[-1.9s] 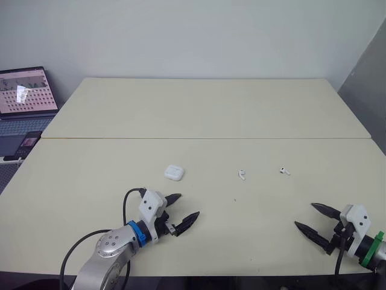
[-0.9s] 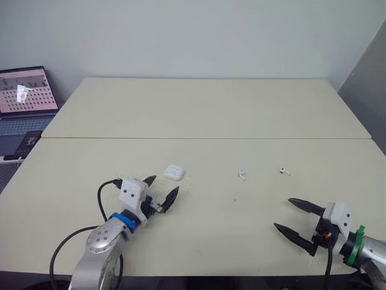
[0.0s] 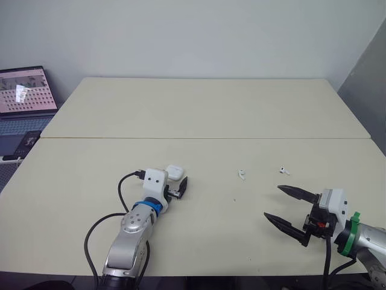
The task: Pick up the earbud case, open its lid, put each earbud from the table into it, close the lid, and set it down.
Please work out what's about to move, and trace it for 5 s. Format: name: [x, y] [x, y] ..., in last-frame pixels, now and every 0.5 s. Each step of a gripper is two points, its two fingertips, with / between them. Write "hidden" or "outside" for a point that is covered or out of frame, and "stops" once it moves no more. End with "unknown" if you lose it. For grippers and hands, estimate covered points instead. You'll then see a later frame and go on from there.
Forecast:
white earbud case: [174, 173] [173, 172] [203, 156] [226, 153] [229, 152] [227, 152] [236, 146] [234, 165] [230, 187] [228, 193] [227, 195]
left gripper: [164, 170]/[187, 176] [166, 171]/[182, 173] [194, 152]/[214, 159] [218, 146]/[236, 159] [221, 143]/[237, 161] [218, 143]/[236, 161] [215, 156]/[231, 179] [218, 169]/[225, 189] [224, 178]/[227, 199] [224, 183]/[227, 199] [222, 186]/[226, 197]
right gripper: [264, 213]/[277, 186] [266, 211]/[280, 185] [261, 171]/[277, 157] [236, 155]/[241, 154] [224, 156]/[232, 155] [226, 155]/[232, 154] [236, 150]/[241, 149] [235, 169]/[241, 165] [233, 193]/[239, 184] [231, 199]/[237, 189] [229, 200]/[235, 190]

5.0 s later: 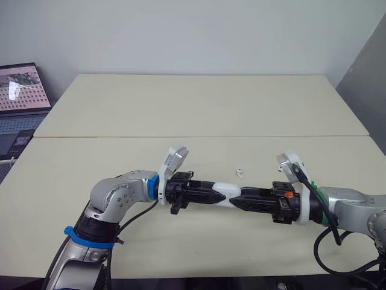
white earbud case: [227, 195] [226, 192] [225, 194] [226, 193] [227, 195] [227, 194] [227, 194] [213, 194] [200, 192] [193, 185] [194, 185]
left gripper: [222, 186]/[226, 197] [222, 187]/[230, 204] [221, 189]/[229, 202] [221, 189]/[229, 202] [223, 190]/[231, 202] [223, 190]/[231, 203] [223, 191]/[231, 203] [210, 193]/[218, 203] [198, 193]/[205, 202] [191, 186]/[199, 194] [192, 186]/[200, 194]
right gripper: [229, 200]/[235, 190] [229, 198]/[235, 188] [227, 199]/[234, 190] [227, 199]/[233, 182] [227, 191]/[236, 170] [228, 189]/[238, 167] [229, 188]/[239, 165] [232, 181]/[246, 162] [233, 176]/[250, 160] [227, 176]/[241, 165] [236, 180]/[240, 174]

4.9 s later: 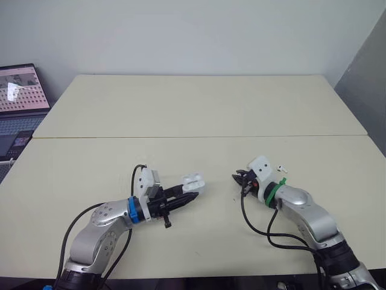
white earbud case: [193, 184] [199, 189] [205, 194] [208, 195] [209, 195] [209, 196] [209, 197] [221, 171] [233, 144] [240, 136] [242, 137]
white earbud: [240, 173] [261, 194] [281, 215] [290, 223] [291, 223] [291, 223] [291, 223] [273, 172] [256, 121] [240, 129] [240, 134]
left gripper: [191, 185]/[199, 193] [196, 190]/[204, 199] [202, 195]/[210, 204] [205, 196]/[212, 206] [205, 196]/[213, 206] [206, 196]/[213, 206] [205, 198]/[213, 207] [218, 171]/[226, 178] [231, 145]/[239, 149] [237, 139]/[247, 144] [240, 141]/[249, 146]
right gripper: [232, 175]/[236, 171] [254, 199]/[254, 187] [276, 224]/[271, 204] [290, 235]/[283, 211] [291, 235]/[286, 212] [289, 234]/[285, 213] [289, 226]/[288, 221] [269, 174]/[272, 170] [250, 123]/[256, 120] [236, 130]/[242, 128] [235, 134]/[242, 132]

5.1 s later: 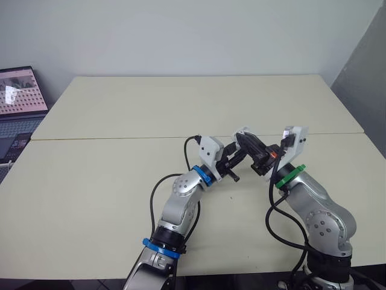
white earbud case: [243, 138] [244, 139] [242, 141] [238, 144] [237, 147] [236, 150] [235, 152] stops
white earbud: [241, 134] [241, 135] [242, 140] [238, 143] [237, 145] [235, 148] [234, 150] stops
left gripper: [241, 141]/[250, 146] [241, 142]/[250, 147] [239, 145]/[248, 150] [234, 147]/[245, 151] [233, 150]/[244, 154] [232, 153]/[243, 158] [231, 155]/[242, 159] [231, 154]/[241, 159] [232, 155]/[242, 159] [230, 154]/[240, 159] [232, 156]/[242, 161]
right gripper: [236, 134]/[242, 132] [236, 135]/[243, 134] [229, 134]/[247, 131] [246, 133]/[266, 130] [237, 143]/[257, 134] [228, 154]/[249, 139] [221, 161]/[242, 143] [227, 153]/[230, 149] [228, 153]/[231, 150] [242, 155]/[245, 152] [225, 153]/[243, 141]

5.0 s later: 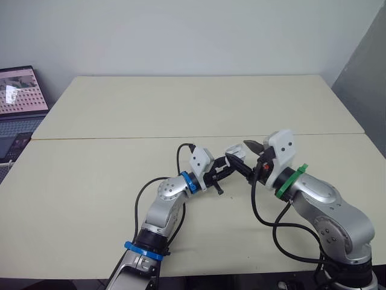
white earbud case: [235, 155] [235, 155] [234, 155] [226, 161] [217, 183] stops
white earbud: [234, 153] [231, 154] [233, 153] [255, 166] [290, 216] [294, 225] [294, 225] [294, 225] [294, 225] hidden hidden
left gripper: [232, 156]/[242, 161] [232, 157]/[242, 162] [231, 157]/[241, 162] [223, 163]/[232, 168] [213, 184]/[222, 192] stops
right gripper: [225, 153]/[243, 141] [218, 167]/[233, 152] [230, 159]/[234, 156] [252, 171]/[256, 168] [291, 220]/[291, 213] [299, 231]/[296, 211] [303, 232]/[296, 214] [305, 235]/[292, 219] [303, 234]/[286, 218] [299, 231]/[285, 219] [294, 227]/[290, 223]

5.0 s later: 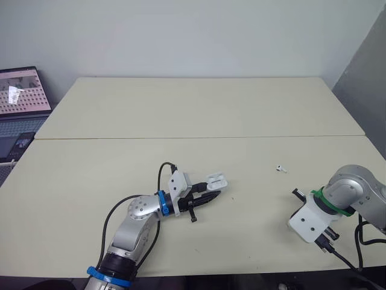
white earbud case: [217, 182] [220, 182] [236, 153] [246, 148] [247, 154] [247, 157] [246, 158] [246, 159] [236, 167] [224, 174] [221, 176]
white earbud: hidden [276, 209] [256, 146] [241, 133] [241, 140] [242, 147] [242, 153] [242, 158] [232, 168] [221, 176] [218, 177]
left gripper: [213, 184]/[221, 192] [216, 183]/[224, 191] [232, 155]/[241, 161] [244, 150]/[254, 156] [245, 155]/[255, 162] [244, 158]/[254, 165] [243, 159]/[253, 167] [243, 160]/[253, 169] [233, 168]/[242, 175] [221, 175]/[230, 182] [218, 176]/[226, 184]
right gripper: [294, 227]/[290, 223] [276, 213]/[272, 207] [252, 148]/[255, 143] [236, 134]/[242, 129] [235, 140]/[241, 136] [237, 147]/[242, 143] [237, 153]/[243, 148] [236, 161]/[247, 148] [259, 162]/[278, 146] [277, 170]/[294, 156] [273, 173]/[284, 162]

